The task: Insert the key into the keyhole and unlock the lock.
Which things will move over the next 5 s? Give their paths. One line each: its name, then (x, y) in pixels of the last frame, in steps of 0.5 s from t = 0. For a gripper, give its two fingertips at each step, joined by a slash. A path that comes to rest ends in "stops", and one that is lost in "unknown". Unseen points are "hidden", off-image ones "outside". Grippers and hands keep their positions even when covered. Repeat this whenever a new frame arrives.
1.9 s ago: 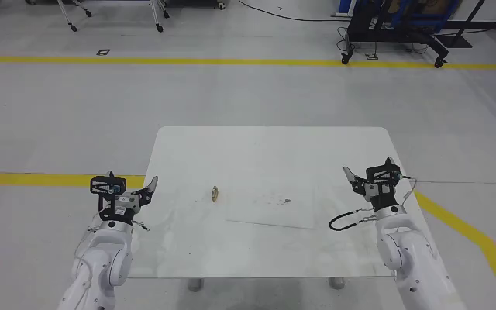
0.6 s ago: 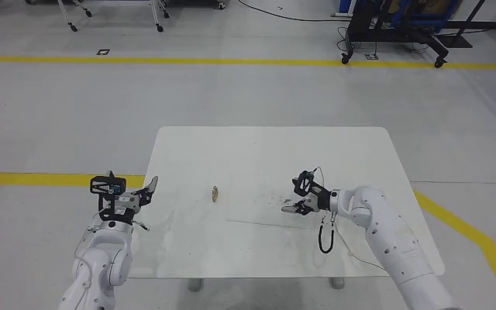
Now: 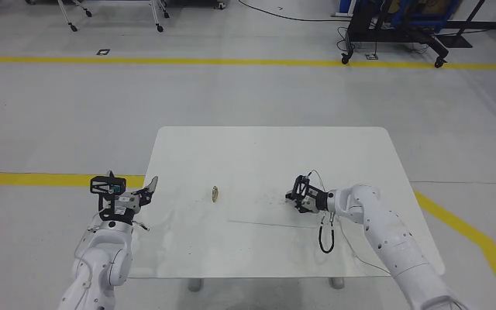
small silver key: (288, 199) (293, 191) (290, 189) (278, 183) (268, 175) (261, 168) (253, 170) (245, 175) (241, 177) (236, 180) (233, 178)
robot's left gripper: (111, 172)/(161, 177) (111, 172)/(161, 177) (111, 172)/(161, 177) (111, 172)/(161, 177) (103, 167)/(159, 173) (190, 153)/(216, 166) (209, 170)/(221, 170) (229, 178)/(222, 173) (237, 182)/(237, 182) (236, 181)/(236, 181) (232, 177)/(232, 177)
robot's right gripper: (285, 199)/(285, 199) (293, 187)/(293, 187) (294, 188)/(294, 187) (273, 179)/(273, 179) (271, 176)/(272, 175) (261, 163)/(261, 163) (256, 167)/(256, 167) (246, 169)/(246, 169) (238, 176)/(238, 176) (236, 176)/(236, 176) (241, 172)/(236, 174)

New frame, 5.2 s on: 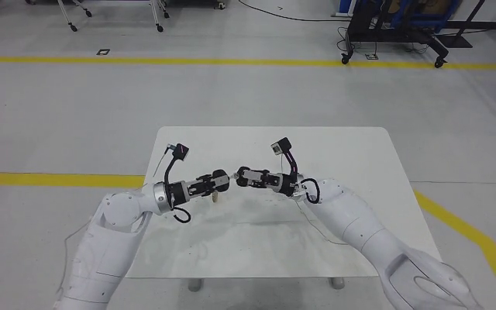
small silver key: (233, 177) (233, 188) (235, 190) (236, 191) (236, 191) (255, 174) stops
robot's left gripper: (231, 177)/(231, 177) (231, 188)/(231, 188) (232, 190)/(233, 190) (234, 192)/(235, 192) (233, 187)/(234, 188) (201, 172)/(230, 195) (195, 185)/(226, 214) (201, 183)/(223, 198) (209, 187)/(223, 197) (215, 191)/(216, 192) (216, 191)/(217, 192)
robot's right gripper: (246, 172)/(237, 175) (250, 184)/(245, 185) (242, 186)/(240, 187) (239, 190)/(238, 190) (239, 190)/(239, 190) (259, 174)/(259, 174) stops

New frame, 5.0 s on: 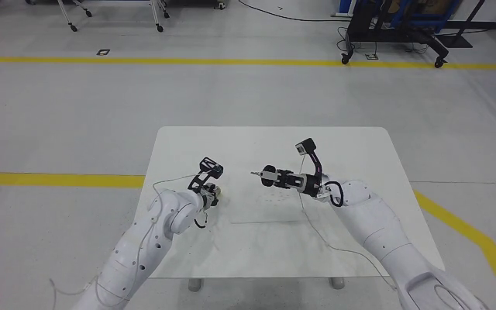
small silver key: (257, 174) (257, 174) (257, 174) (257, 174) (257, 174) (259, 165) (258, 159) (251, 159) (243, 160) (247, 158) (254, 155)
brass padlock: (216, 193) (216, 193) (217, 191) (221, 188) (226, 184) (234, 183) (237, 179) (235, 173) (232, 168) (232, 165) (233, 163)
robot's left gripper: (216, 191)/(217, 192) (204, 184)/(229, 200) (218, 190)/(218, 191) (223, 174)/(223, 174) (227, 176)/(227, 177) (239, 176)/(239, 176) (243, 178)/(243, 177) (241, 168)/(241, 168) (238, 160)/(238, 159) stops
robot's right gripper: (261, 173)/(261, 173) (261, 173)/(261, 173) (261, 173)/(261, 173) (261, 173)/(261, 173) (261, 173)/(261, 173) (264, 161)/(264, 161) (264, 160)/(264, 160) (258, 160)/(258, 160) (253, 155)/(253, 155) (245, 163)/(245, 163) (260, 155)/(260, 155)

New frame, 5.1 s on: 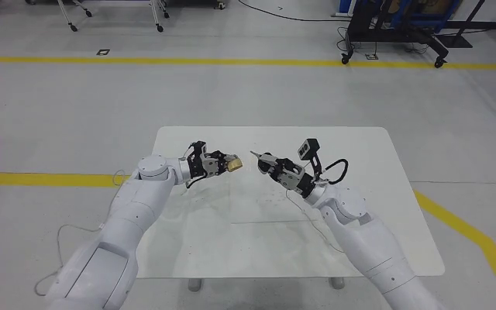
small silver key: (255, 154) (253, 162) (254, 166) (252, 177) (250, 187) (249, 187) (247, 186) (247, 182) (247, 177) (247, 174) (247, 172)
brass padlock: (233, 163) (238, 170) (239, 173) (240, 176) (242, 179) (243, 181) (243, 181) (243, 177) (243, 171) (243, 168) (243, 166)
robot's left gripper: (239, 157)/(239, 157) (245, 166)/(245, 165) (245, 169)/(245, 168) (246, 172)/(246, 171) (247, 175)/(247, 175) (248, 177)/(248, 176) (249, 178)/(249, 177) (247, 171)/(247, 171) (248, 164)/(248, 164) stops
robot's right gripper: (260, 155)/(260, 155) (253, 161)/(253, 161) (257, 164)/(257, 164) (256, 184)/(256, 184) (252, 188)/(252, 188) (251, 187)/(251, 187) (250, 185)/(250, 186) (248, 168)/(250, 195) (257, 161)/(253, 199) (252, 160)/(245, 190) (248, 166)/(245, 181)

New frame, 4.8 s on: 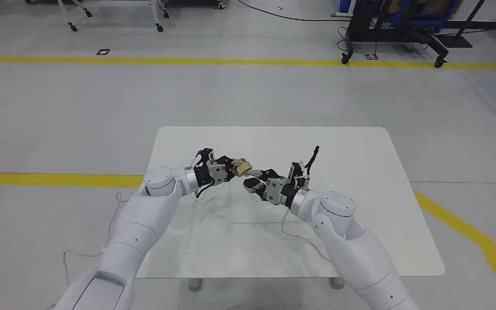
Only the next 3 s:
small silver key: (246, 173) (248, 171) (251, 169) (253, 168) (255, 171) (257, 212) (249, 212)
brass padlock: (243, 167) (244, 165) (245, 163) (246, 163) (246, 165) (250, 203) (248, 201)
robot's left gripper: (247, 161)/(247, 160) (248, 161)/(248, 160) (246, 155)/(246, 154) (247, 154)/(247, 154) (244, 156)/(244, 155) (251, 195)/(251, 195) (240, 188)/(255, 176)
robot's right gripper: (248, 168)/(246, 180) (247, 171)/(247, 172) (254, 164)/(254, 165) (258, 166)/(258, 166) (279, 153)/(266, 189) (305, 147)/(282, 190) (305, 147)/(282, 190)

